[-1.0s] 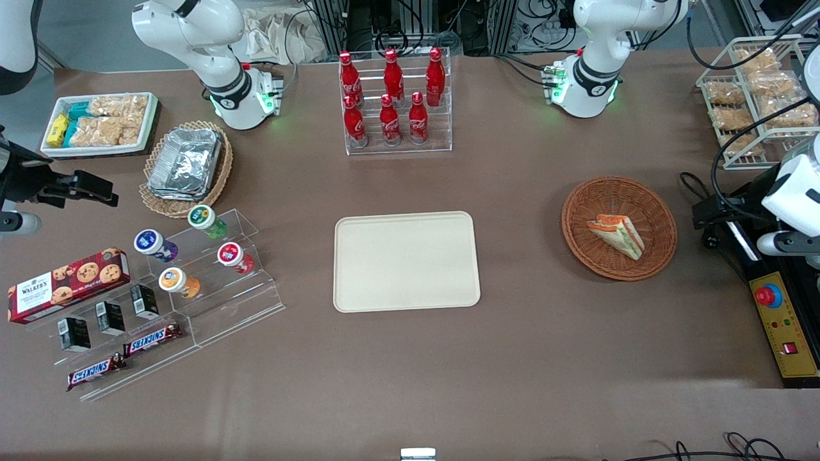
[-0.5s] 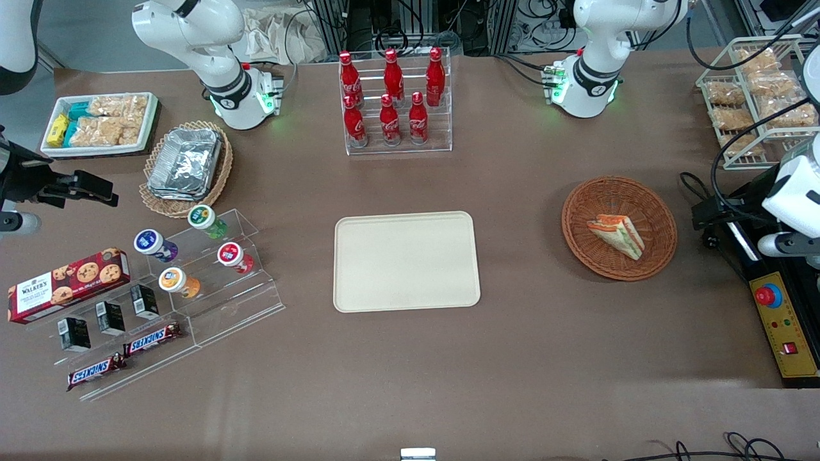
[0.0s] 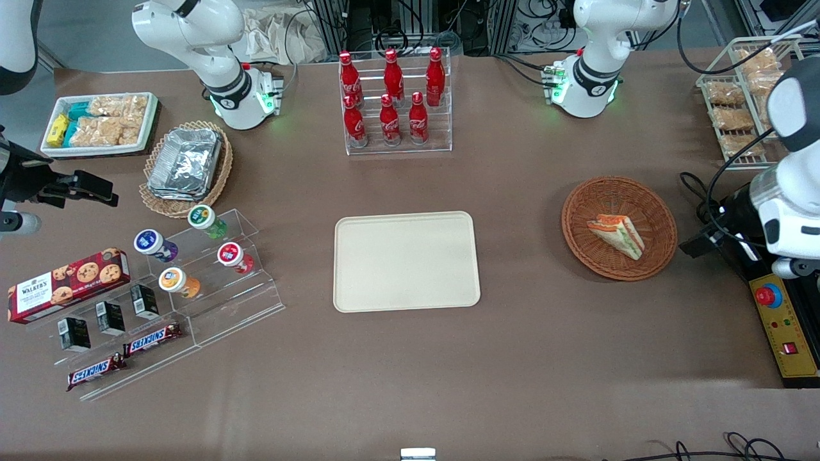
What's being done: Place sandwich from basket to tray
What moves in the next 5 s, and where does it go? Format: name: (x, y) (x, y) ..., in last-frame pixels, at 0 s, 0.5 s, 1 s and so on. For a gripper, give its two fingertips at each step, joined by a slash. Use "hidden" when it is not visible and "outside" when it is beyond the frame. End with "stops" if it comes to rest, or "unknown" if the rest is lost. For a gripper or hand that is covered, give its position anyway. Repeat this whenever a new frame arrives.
wrapped triangular sandwich: (619, 234) (619, 234) (619, 234) (619, 234) (619, 234) (619, 234) (621, 236) (643, 236) (596, 246) (523, 259) (493, 261)
gripper: (686, 251)/(719, 223) (652, 254)/(667, 221) (638, 252)/(648, 218) (622, 247)/(633, 215) (610, 239)/(622, 210) (609, 240)/(620, 219) (611, 238)/(617, 228) (642, 229)/(648, 223) (618, 227)/(628, 223) (518, 239)/(528, 239) (457, 251)/(466, 251)

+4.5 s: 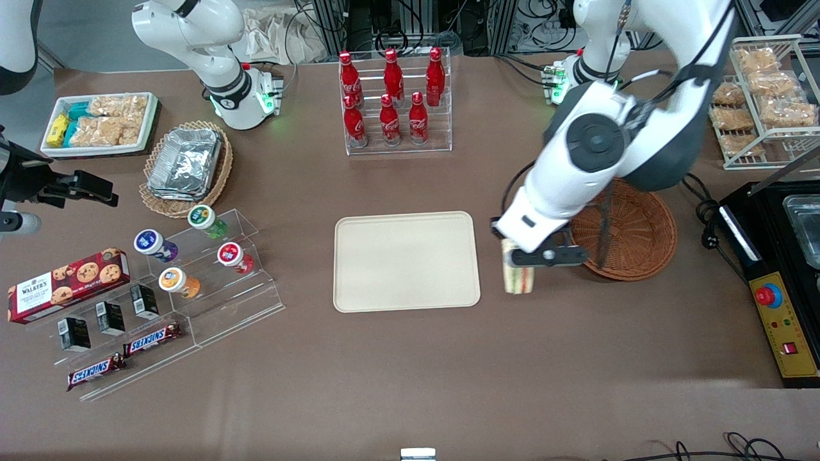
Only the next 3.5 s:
wrapped triangular sandwich: (518, 260) (491, 261) (463, 262) (453, 262) stops
gripper: (511, 241)/(521, 241) (457, 252)/(466, 252) (456, 251)/(464, 252) (443, 251)/(462, 251) (436, 259)/(473, 259) (482, 257)/(524, 251) (579, 257)/(622, 239) (680, 231)/(727, 219)

